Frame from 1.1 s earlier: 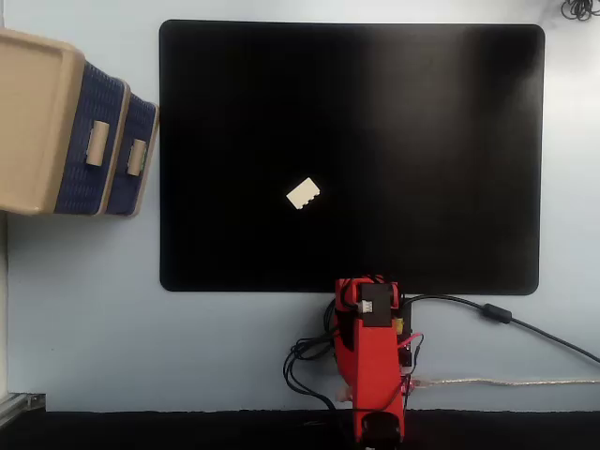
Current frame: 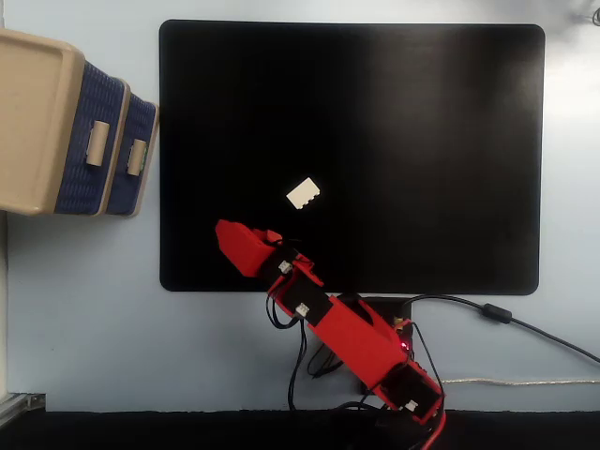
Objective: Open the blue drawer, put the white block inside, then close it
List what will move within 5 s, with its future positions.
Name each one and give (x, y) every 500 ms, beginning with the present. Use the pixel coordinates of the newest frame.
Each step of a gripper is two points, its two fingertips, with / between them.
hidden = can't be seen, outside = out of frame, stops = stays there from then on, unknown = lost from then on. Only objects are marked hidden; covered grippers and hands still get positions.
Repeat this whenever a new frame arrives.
blue drawer with beige handle: (88, 141) (88, 141) (88, 141) (88, 141) (99, 144) (164, 163) stops
white block: (303, 193) (303, 193) (303, 193) (303, 193) (303, 193) (303, 193) (303, 193) (303, 193) (300, 180) (223, 153) (181, 163)
gripper: (255, 222)/(236, 215) (206, 197)/(194, 191) (160, 159)/(149, 154) (140, 162)/(135, 160) (155, 167)/(152, 166) (216, 190)/(212, 188) (276, 205)/(264, 191) (309, 207)/(295, 190) (302, 197)/(294, 189) (187, 160)/(175, 151) (215, 182)/(193, 164)

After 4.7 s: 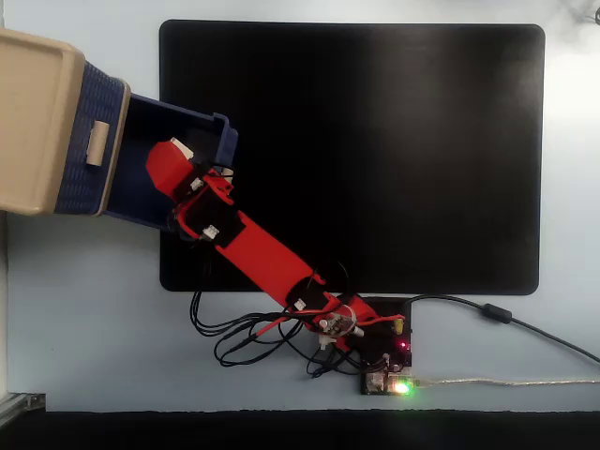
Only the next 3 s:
blue drawer with beige handle: (168, 164) (168, 164) (159, 161) (122, 150) (92, 142) stops
white block: (177, 154) (183, 170) (173, 166) hidden hidden hidden hidden
gripper: (185, 160)/(173, 150) (275, 195)/(248, 185) (241, 187)/(217, 180) (164, 157)/(140, 146) (274, 177)/(247, 172) (367, 266)/(343, 268) (373, 294)/(350, 290)

